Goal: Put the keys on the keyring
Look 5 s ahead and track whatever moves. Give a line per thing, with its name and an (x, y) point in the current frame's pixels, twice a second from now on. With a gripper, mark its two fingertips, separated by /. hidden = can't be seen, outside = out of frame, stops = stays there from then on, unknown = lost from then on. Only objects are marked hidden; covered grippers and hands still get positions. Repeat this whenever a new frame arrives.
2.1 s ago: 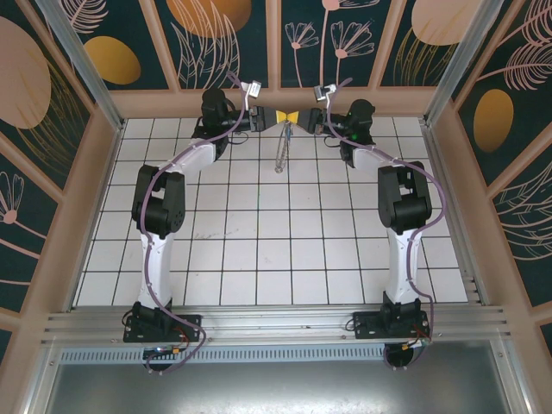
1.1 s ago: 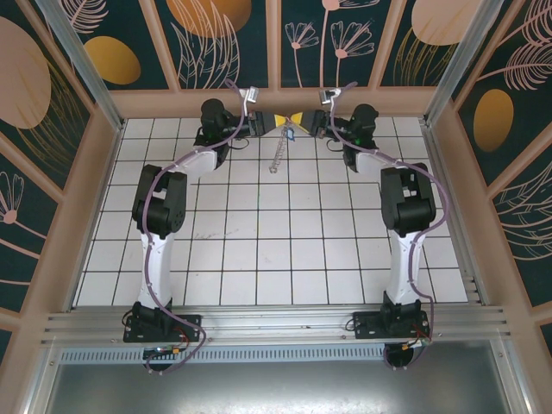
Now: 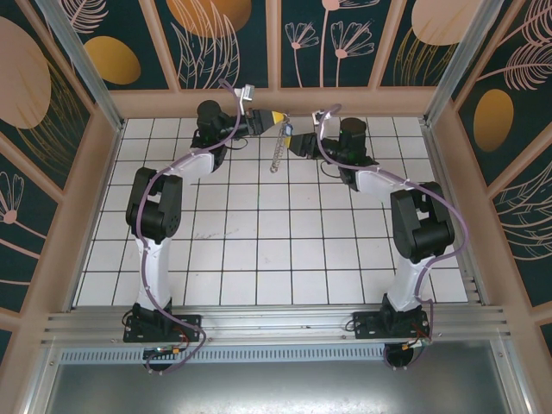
robot's right gripper: (286, 139)/(292, 138) (286, 132)/(292, 130) (283, 135)/(284, 135) (276, 138)/(277, 138) (279, 148)/(283, 146) (300, 134)/(304, 134) (293, 118)/(294, 119) (286, 118)/(287, 119) stops

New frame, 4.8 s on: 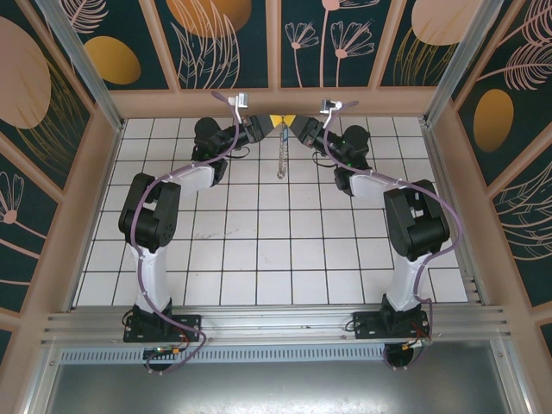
robot's right gripper: (286, 117)/(286, 118) (285, 118)/(285, 118) (287, 122)/(287, 122) (296, 120)/(296, 120) (292, 126)/(292, 126) (289, 124)/(289, 124) (288, 124)/(288, 124) (288, 125)/(288, 125) (307, 129)/(308, 130) (297, 139)/(300, 138) (287, 137)/(290, 136)

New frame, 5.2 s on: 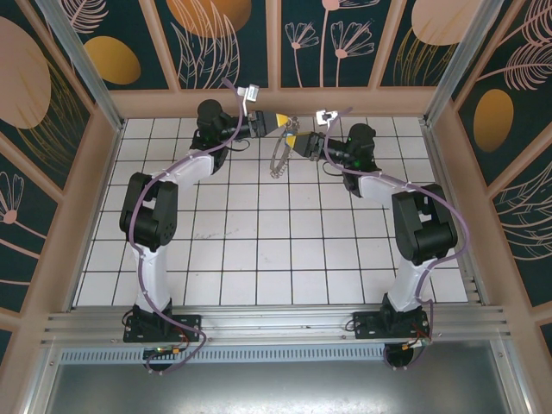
key with blue tag: (290, 136) (289, 138) (282, 139) (287, 136) (283, 132) stops
robot's left gripper: (285, 119)/(285, 119) (285, 117)/(285, 117) (285, 120)/(285, 120) (284, 118)/(284, 118) (277, 114)/(277, 114) (276, 114)/(276, 114) (276, 113)/(276, 113) (276, 113)/(276, 113) (276, 113)/(276, 113) (275, 112)/(275, 112) (271, 108)/(273, 108)
robot's right gripper: (287, 138)/(289, 137) (287, 138)/(287, 138) (279, 140)/(279, 140) (292, 153)/(294, 152) (303, 128)/(305, 129) (291, 115)/(293, 117) (286, 115)/(287, 116) (285, 114)/(286, 116) (282, 112)/(283, 113) (281, 114)/(281, 114) (296, 117)/(296, 117)

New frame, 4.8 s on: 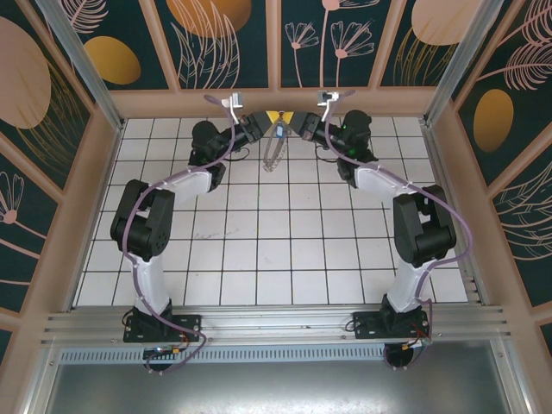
metal plate with keyrings: (276, 144) (283, 149) (287, 154) (283, 154) (291, 155) (292, 155) (289, 154) (286, 154) (285, 151) stops
key with blue tag: (279, 130) (287, 137) (291, 142) (286, 144) (288, 143) (289, 144) (289, 142) (288, 141) (288, 136) (288, 133) (291, 132)
robot's left gripper: (275, 115)/(276, 114) (273, 107)/(276, 108) (279, 121)/(280, 121) (282, 122)/(284, 122) (282, 125)/(283, 125) (282, 126)/(284, 126) (284, 128)/(285, 128) (285, 129)/(285, 129) (285, 123)/(285, 123) (285, 119)/(285, 119) (288, 120)/(288, 120)
robot's right gripper: (285, 114)/(285, 114) (300, 118)/(300, 118) (293, 128)/(293, 128) (288, 129)/(288, 129) (288, 129)/(288, 129) (288, 129)/(288, 129) (288, 128)/(288, 128) (288, 126)/(288, 126) (304, 134)/(306, 132) (302, 138)/(306, 135) (289, 135)/(294, 130)

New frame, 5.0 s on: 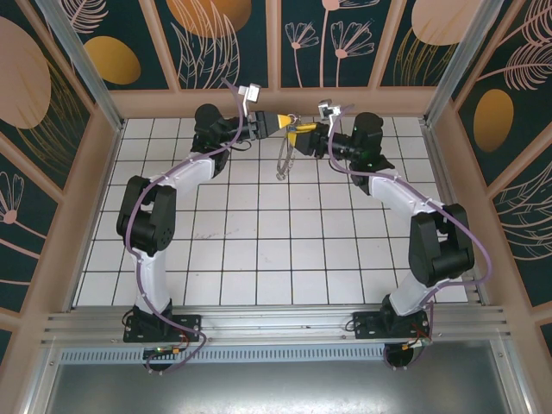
key with blue tag: (291, 132) (289, 135) (292, 136) (296, 138) (296, 139) (298, 137) (298, 135) (295, 145) (295, 140) (297, 131) (297, 129)
robot's left gripper: (288, 120)/(288, 120) (289, 117)/(289, 117) (289, 118)/(289, 118) (291, 122)/(291, 122) (289, 123)/(289, 123) (287, 129)/(287, 129) (286, 130)/(286, 130) (286, 129)/(286, 129) (286, 128)/(286, 128) (287, 128)/(287, 128) (284, 123)/(286, 125)
robot's right gripper: (289, 135)/(294, 130) (288, 135)/(288, 135) (290, 136)/(290, 136) (297, 140)/(297, 140) (296, 138)/(297, 138) (298, 140)/(298, 140) (299, 134)/(299, 134) (295, 146)/(295, 146) (296, 142)/(296, 142) (298, 128)/(298, 128) (299, 128)/(299, 128)

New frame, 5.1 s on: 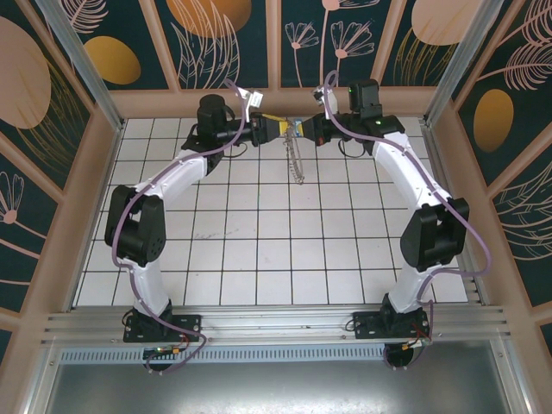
metal plate with keyrings: (293, 154) (282, 151) (260, 160) (251, 183) (249, 201) stops
key with blue tag: (297, 129) (292, 133) (269, 144) (261, 192) (255, 222) (252, 231) (249, 236) stops
robot's left gripper: (282, 122)/(285, 124) (262, 113)/(266, 115) (254, 109)/(259, 110) (254, 111)/(258, 112) (253, 111)/(257, 112) (254, 110)/(258, 111) (239, 112)/(254, 117) (182, 145)/(213, 149) (144, 182)/(176, 178) (142, 196)/(173, 190) (145, 188)/(175, 183)
robot's right gripper: (299, 128)/(299, 128) (294, 134)/(294, 134) (269, 142)/(269, 142) (260, 197)/(260, 197) (256, 223)/(256, 223) (245, 231)/(250, 228) (286, 176)/(300, 171) (352, 150)/(375, 158) (381, 159)/(408, 170) (383, 170)/(412, 179) (371, 192)/(400, 196)

